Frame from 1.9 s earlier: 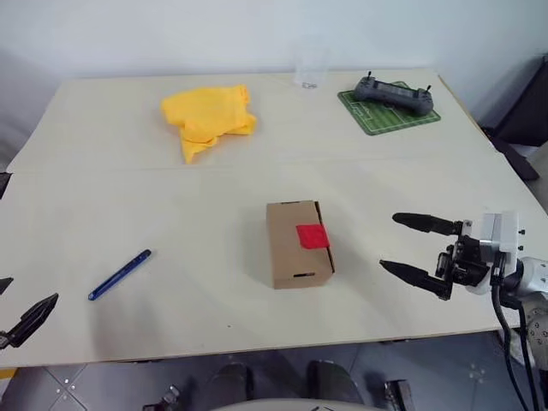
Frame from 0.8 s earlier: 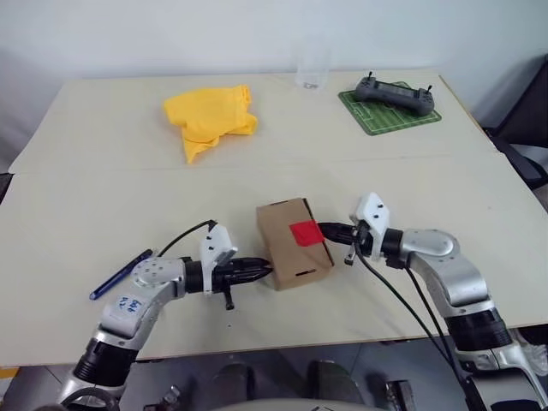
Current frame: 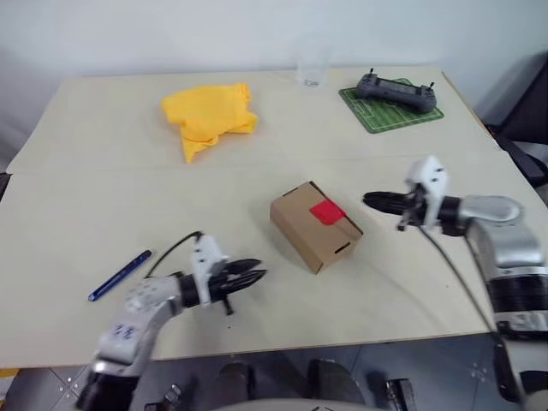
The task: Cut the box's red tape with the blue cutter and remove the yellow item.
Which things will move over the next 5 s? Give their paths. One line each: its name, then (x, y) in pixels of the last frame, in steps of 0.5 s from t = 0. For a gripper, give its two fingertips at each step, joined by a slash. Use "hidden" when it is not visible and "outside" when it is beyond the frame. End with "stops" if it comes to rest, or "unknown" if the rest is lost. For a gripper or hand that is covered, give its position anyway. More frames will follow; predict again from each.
blue cutter: (120, 275) (120, 275) (120, 275) (119, 277) (118, 280) (154, 284) (221, 295) (287, 305) (307, 304) (313, 300) (318, 297)
left gripper: (262, 261)/(267, 271) (84, 250)/(122, 270) (0, 301)/(9, 327) (46, 290)/(56, 311) (91, 280)/(103, 294) (143, 285)/(149, 293) (210, 293)/(214, 302) (278, 302)/(280, 311) (297, 301)/(299, 310) (302, 298)/(304, 307) (306, 295)/(308, 304)
right gripper: (363, 197)/(363, 200) (359, 214)/(359, 268) (360, 225)/(364, 289) (356, 225)/(359, 288) (352, 225)/(354, 287) (360, 233)/(359, 290) (377, 248)/(370, 298) (393, 263)/(381, 307) (374, 279)/(366, 313) (350, 288)/(347, 305) (326, 295)/(327, 300)

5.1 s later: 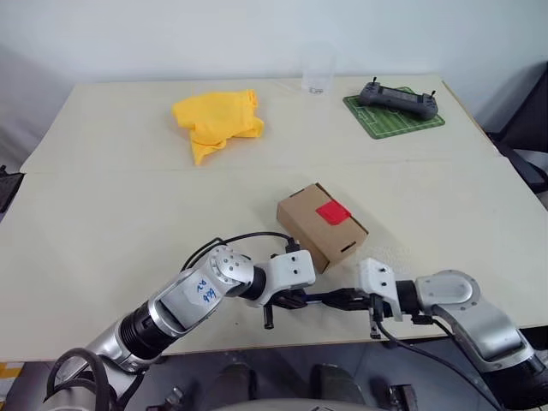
cardboard box with red tape: (317, 227) (317, 227) (319, 226) (329, 224) (337, 223) (340, 224) (344, 225) stops
blue cutter: (318, 297) (314, 294) (313, 274) (352, 275) (363, 272) (363, 267) (360, 264) (359, 261) (362, 256) (369, 246) (410, 231)
left gripper: (306, 295)/(307, 304) (306, 291)/(308, 299) (302, 269)/(302, 276) (334, 269)/(332, 276) (340, 265)/(338, 273) (339, 258)/(335, 267) (340, 255)/(336, 264) (340, 253)/(337, 261) (310, 250)/(307, 267) (264, 248)/(261, 279) (261, 212)/(261, 225)
right gripper: (320, 296)/(322, 301) (335, 295)/(332, 306) (377, 263)/(373, 287) (340, 259)/(336, 268) (339, 263)/(338, 268) (340, 263)/(339, 268) (338, 261)/(337, 265) (336, 259)/(335, 264) (346, 254)/(346, 259) (366, 248)/(365, 253) (412, 236)/(410, 241)

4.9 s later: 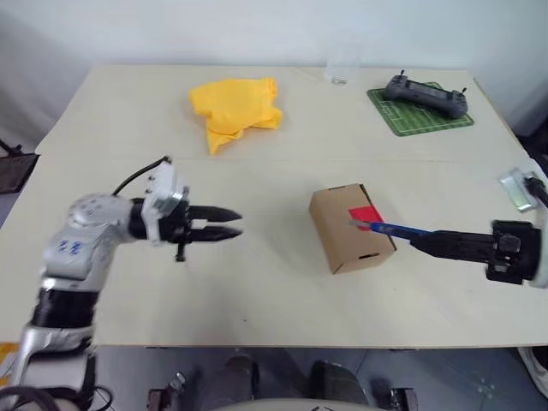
cardboard box with red tape: (347, 227) (347, 227) (347, 227) (347, 227) (347, 227) (349, 228) (351, 230) (354, 233) (354, 237) stops
blue cutter: (408, 233) (416, 221) (413, 209) (404, 204) (395, 211) (396, 217) (400, 224) (405, 229) (407, 242) (416, 252) (430, 253)
left gripper: (242, 217)/(242, 231) (334, 194)/(334, 198) (345, 199)/(345, 203) (347, 207)/(347, 211) (347, 209)/(347, 212) (349, 211)/(349, 215) (351, 214)/(351, 218) (354, 218)/(354, 221) (354, 221)/(354, 225) stops
right gripper: (411, 239)/(410, 244) (414, 223)/(409, 229) (409, 210)/(403, 216) (399, 205)/(393, 210) (390, 210)/(384, 215) (391, 217)/(385, 222) (395, 223)/(390, 228) (400, 229)/(395, 235) (402, 243)/(397, 249) (413, 255)/(408, 260) (432, 259)/(429, 264)

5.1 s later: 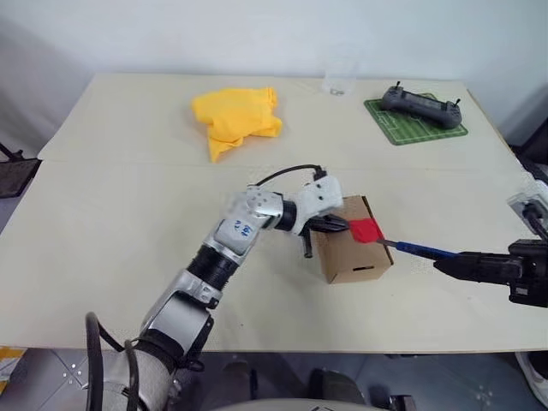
cardboard box with red tape: (352, 239) (349, 236) (344, 234) (334, 235) (317, 236) (302, 239) (298, 243) (295, 245) (295, 245) (298, 245) (303, 244)
blue cutter: (432, 253) (438, 248) (435, 246) (431, 244) (425, 242) (424, 241) (428, 242) stops
left gripper: (349, 223)/(349, 227) (295, 226)/(295, 229) (241, 233)/(241, 237) (248, 234)/(248, 238) (272, 236)/(272, 240) (270, 241)/(270, 244) (259, 244)/(259, 247) (269, 240)/(269, 244) (295, 231)/(295, 235) (295, 234)/(295, 237) (295, 237)/(295, 240)
right gripper: (436, 259)/(433, 265) (451, 244)/(439, 251) (463, 230)/(440, 240) (423, 223)/(408, 233) (362, 225)/(358, 230) (337, 226)/(334, 233) (354, 219)/(345, 230) (361, 216)/(341, 230) (337, 225)/(314, 235) (335, 229)/(319, 236) (333, 234)/(330, 238)

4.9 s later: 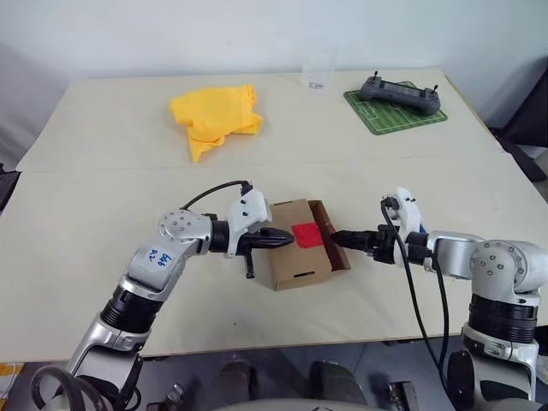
cardboard box with red tape: (302, 244) (305, 244) (306, 243) (307, 243) (307, 243) (311, 243) (321, 242) (330, 241) (370, 224) (379, 219) (372, 216)
left gripper: (295, 237)/(295, 240) (297, 237)/(297, 240) (298, 238)/(298, 240) (302, 239)/(302, 241) (301, 239)/(301, 242) (302, 239)/(302, 242) (306, 237)/(306, 240) (311, 235)/(311, 239) (330, 232)/(330, 236) (334, 239)/(334, 242) (340, 229)/(340, 233)
right gripper: (333, 234)/(330, 237) (333, 237)/(330, 240) (342, 229)/(339, 232) (339, 219)/(338, 222) (332, 231)/(331, 234) (330, 239)/(330, 242) (339, 241)/(338, 244) (347, 242)/(346, 247) (380, 219)/(379, 222) (390, 212)/(388, 215) (381, 206)/(379, 210)

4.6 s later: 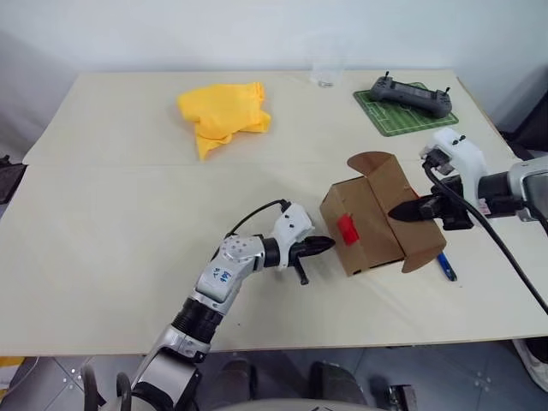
cardboard box with red tape: (379, 218) (370, 215) (362, 212) (359, 210) (362, 208) (362, 209) (359, 212) (358, 215) (357, 218) (360, 221) (365, 224)
blue cutter: (436, 247) (430, 244) (424, 241) (421, 239) (423, 241) (424, 242) stops
left gripper: (335, 241)/(335, 244) (341, 226)/(341, 230) (348, 212)/(348, 216) (348, 206)/(348, 210) (323, 219)/(323, 223) (312, 225)/(312, 228) (318, 222)/(318, 226) (332, 217)/(332, 221) (345, 212)/(345, 216) (337, 220)/(337, 223) (328, 228)/(328, 231)
right gripper: (390, 212)/(389, 215) (379, 205)/(377, 208) (367, 198)/(365, 202) (365, 194)/(362, 198) (378, 192)/(376, 196) (379, 195)/(376, 198) (372, 199)/(369, 202) (369, 199)/(366, 203) (367, 199)/(364, 203) (373, 204)/(369, 208) (382, 210)/(379, 213)

